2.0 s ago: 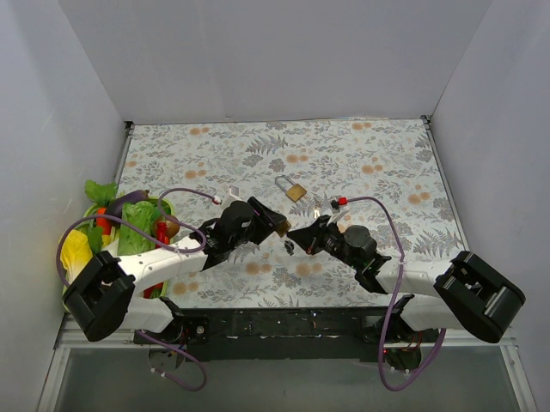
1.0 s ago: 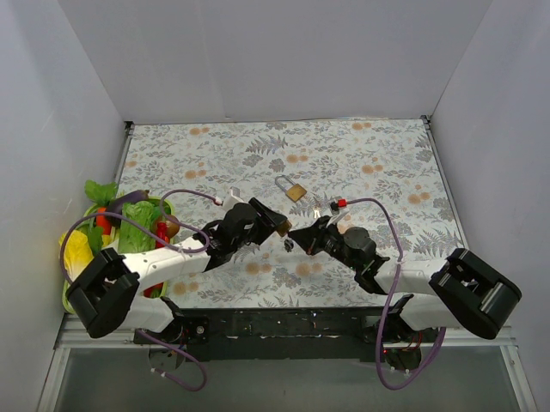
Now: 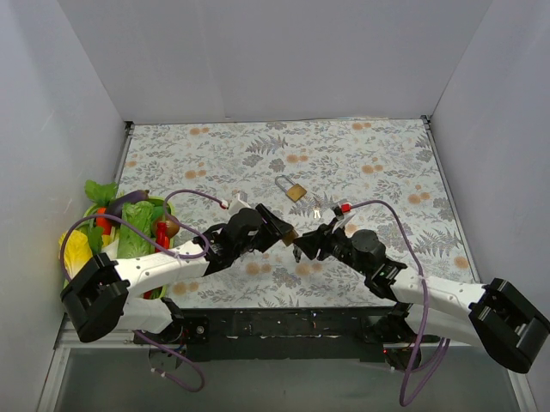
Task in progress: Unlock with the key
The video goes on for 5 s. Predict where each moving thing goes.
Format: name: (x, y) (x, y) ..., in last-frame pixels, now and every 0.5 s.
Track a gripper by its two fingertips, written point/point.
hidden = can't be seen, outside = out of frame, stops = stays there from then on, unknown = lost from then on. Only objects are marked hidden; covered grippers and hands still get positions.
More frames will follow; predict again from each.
small brass padlock: (287, 234) (286, 239) (287, 239) (287, 239) (286, 237) (288, 233) (290, 225) stops
robot's left gripper: (284, 235)/(292, 228) (284, 240)/(292, 233) (284, 240)/(292, 233) (284, 240)/(292, 233) (284, 238)/(291, 231) (285, 233)/(292, 227) (289, 227)/(295, 221) stops
robot's right gripper: (295, 238)/(303, 234) (297, 243)/(307, 238) (294, 251)/(301, 247) (295, 248)/(295, 248) (294, 246)/(294, 246) (294, 242)/(294, 242) (297, 237)/(297, 237) (299, 235)/(299, 235) (298, 242)/(305, 237) (295, 242)/(307, 232) (289, 236)/(300, 227)

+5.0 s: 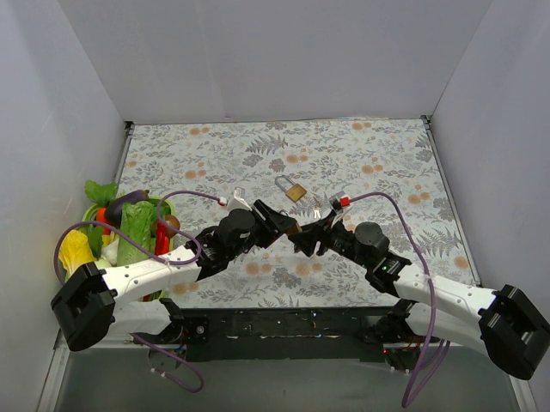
small brass padlock: (290, 226) (291, 226) (291, 225) (297, 225) (301, 226) (300, 228) (297, 229) (294, 235) (293, 238) (298, 237) (309, 233)
key with dark figurine keychain: (298, 245) (301, 245) (302, 245) (306, 248) (313, 246) (312, 249) (309, 249) (306, 254) (305, 256) (307, 256) (314, 258)
robot's left gripper: (288, 228)/(295, 220) (289, 228)/(296, 221) (285, 226)/(298, 210) (278, 217)/(292, 204) (291, 220)/(306, 208) (290, 229)/(306, 216) (296, 225)/(313, 212) (302, 222)/(317, 210) (301, 223)/(313, 218) (300, 224)/(313, 224) (288, 223)/(306, 221)
robot's right gripper: (289, 235)/(300, 227) (289, 231)/(294, 227) (291, 227)/(294, 225) (300, 227)/(303, 225) (301, 230)/(304, 228) (302, 232)/(304, 230) (298, 234)/(300, 232) (295, 240)/(297, 238) (293, 241)/(295, 239) (293, 241)/(295, 239) (306, 240)/(309, 239)

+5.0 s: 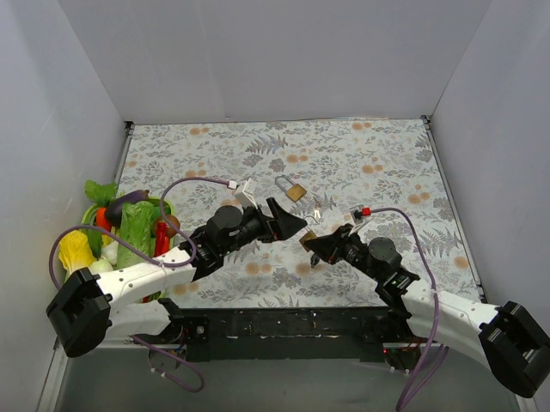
small brass padlock: (308, 233) (338, 226) (351, 223) (353, 224) (352, 222) (350, 216) (350, 209) stops
key with dark figurine keychain: (314, 258) (339, 251) (351, 245) (353, 245) (352, 243) (354, 238) (356, 234) stops
robot's left gripper: (288, 223)/(305, 221) (279, 218)/(296, 214) (271, 218)/(288, 214) (262, 218)/(281, 213) (257, 216)/(277, 211) (255, 213)/(275, 207) (254, 214)/(273, 208) (253, 214)/(272, 208) (252, 214)/(272, 208) (243, 213)/(262, 205) (231, 204)/(252, 195)
robot's right gripper: (307, 240)/(309, 239) (336, 229)/(339, 230) (349, 227)/(351, 228) (350, 228)/(352, 230) (349, 224)/(352, 226) (347, 216)/(349, 217) (346, 205)/(352, 212) (349, 206)/(360, 216) (362, 211)/(375, 218) (335, 211)/(353, 210) (316, 202)/(334, 196)

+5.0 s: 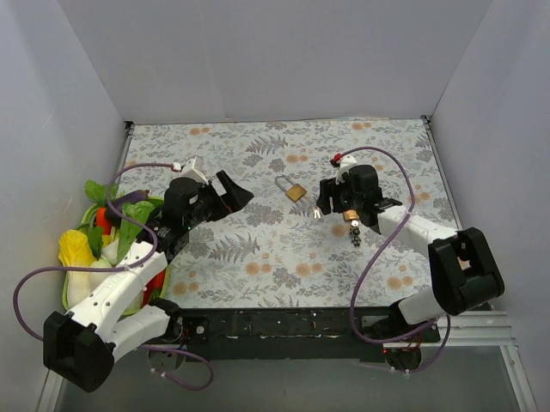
small silver keys on a ring: (316, 209) (316, 209) (316, 209) (316, 209) (313, 208) (306, 209) (300, 215) (295, 222) (291, 228) (288, 233) (287, 233)
robot's left gripper: (231, 203)/(252, 194) (230, 212)/(250, 202) (229, 215)/(250, 204) (230, 219)/(250, 208) (231, 221)/(251, 210) (240, 221)/(257, 216) (254, 222)/(267, 210) (270, 233)/(281, 217) (273, 234)/(281, 222) (280, 232)/(285, 224) (284, 227)/(285, 226)
robot's right gripper: (317, 202)/(335, 196) (309, 205)/(325, 200) (312, 202)/(322, 200) (315, 204)/(320, 203) (316, 204)/(316, 204) (310, 201)/(310, 201) (300, 212)/(300, 212) (288, 226)/(288, 226) stops

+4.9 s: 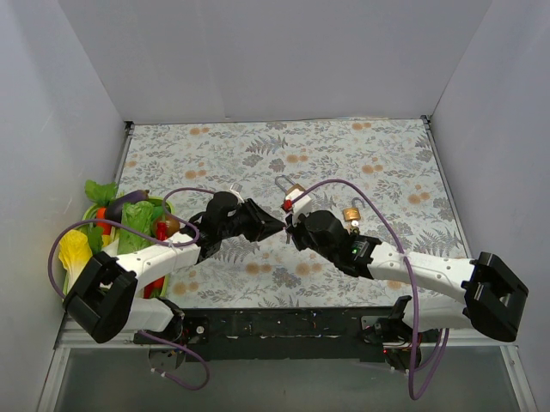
small silver keys on a ring: (287, 233) (288, 233) (286, 223) (287, 228) (288, 238) (287, 246) (286, 245) (287, 243) (288, 242) (299, 233) (318, 217)
robot's left gripper: (284, 227)/(285, 225) (284, 226)/(284, 226) (282, 218)/(282, 218) (284, 221)/(284, 221) (284, 235)/(284, 235) (283, 240)/(283, 240) (282, 242)/(282, 242) (281, 241)/(281, 241) (276, 228)/(284, 245) (271, 223)/(282, 234) (260, 214)/(277, 207)
robot's right gripper: (287, 226)/(287, 226) (287, 227)/(288, 227) (291, 223)/(312, 209) (300, 217)/(311, 202) (289, 236)/(292, 222) (284, 240)/(286, 233) (283, 240)/(283, 239) (283, 240)/(283, 240) (284, 240)/(284, 240) (295, 229)/(295, 229) (320, 215)/(320, 215)

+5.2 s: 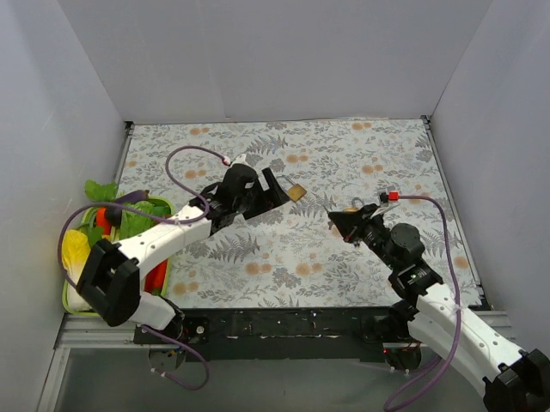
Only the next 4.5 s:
small silver keys on a ring: (327, 210) (339, 214) (343, 215) (346, 220) (347, 224) (346, 228) stops
robot's left gripper: (267, 207)/(288, 198) (284, 204)/(308, 194) (286, 207)/(309, 195) (289, 196)/(311, 184) (277, 187)/(298, 175) (283, 177)/(304, 167) (278, 191)/(300, 183) (281, 197)/(303, 190) (284, 194)/(303, 190) (286, 193)/(303, 192)
robot's right gripper: (331, 212)/(331, 212) (343, 216)/(343, 216) (346, 215)/(346, 215) (349, 218)/(349, 218) (350, 221)/(350, 221) (348, 223)/(348, 223) (349, 223)/(349, 223) (351, 226)/(351, 226) stops

